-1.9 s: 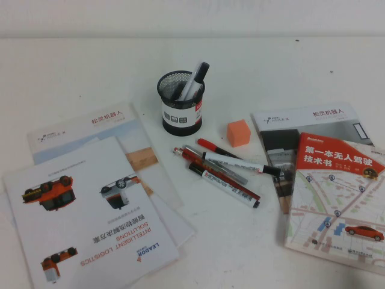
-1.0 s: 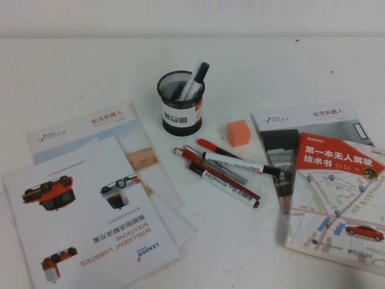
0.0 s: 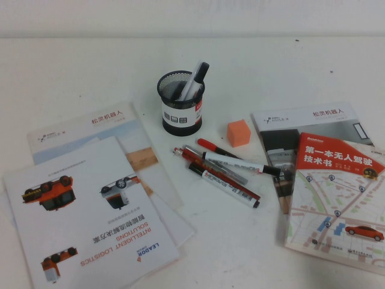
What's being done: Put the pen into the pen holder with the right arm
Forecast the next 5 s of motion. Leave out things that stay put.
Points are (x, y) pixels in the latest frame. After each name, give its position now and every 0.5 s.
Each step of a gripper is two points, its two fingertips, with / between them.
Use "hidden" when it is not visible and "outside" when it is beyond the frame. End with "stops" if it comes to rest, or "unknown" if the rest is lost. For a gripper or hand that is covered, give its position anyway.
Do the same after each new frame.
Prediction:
white marker with black cap: (224, 185) (224, 185) (224, 185) (224, 185) (224, 185) (224, 185) (223, 187) (221, 189) (217, 185) (207, 167) (192, 138)
robot's right gripper: outside outside outside (358, 213)/(358, 213) (264, 188)/(264, 188) (225, 187)/(231, 180) (227, 194)/(234, 185) (228, 196)/(234, 186) (224, 200)/(230, 191) (207, 167)/(211, 163) (190, 154)/(197, 150)

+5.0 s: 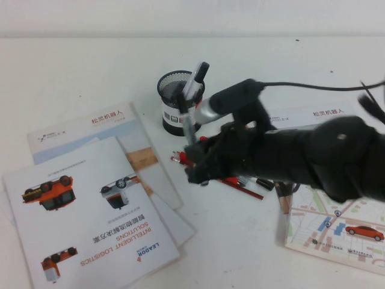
white marker with black cap: (192, 138) (150, 54) hidden (257, 31) (172, 5) (183, 24) (189, 55) (186, 84) stops
robot's right gripper: (190, 154)/(197, 150) (150, 77)/(158, 71) (308, 18)/(319, 13) (242, 48)/(250, 47) outside (184, 32)/(191, 31) (181, 57)/(188, 55) (189, 33)/(199, 33) outside (305, 25)/(305, 25) (356, 49)/(356, 49)

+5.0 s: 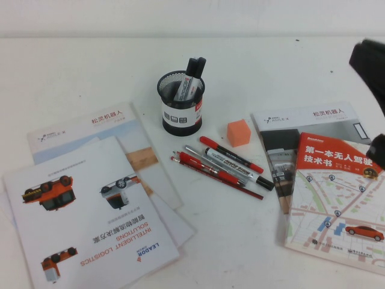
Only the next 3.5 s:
robot's right gripper: (356, 49)/(356, 49) (359, 128)/(359, 128) outside outside outside outside stops

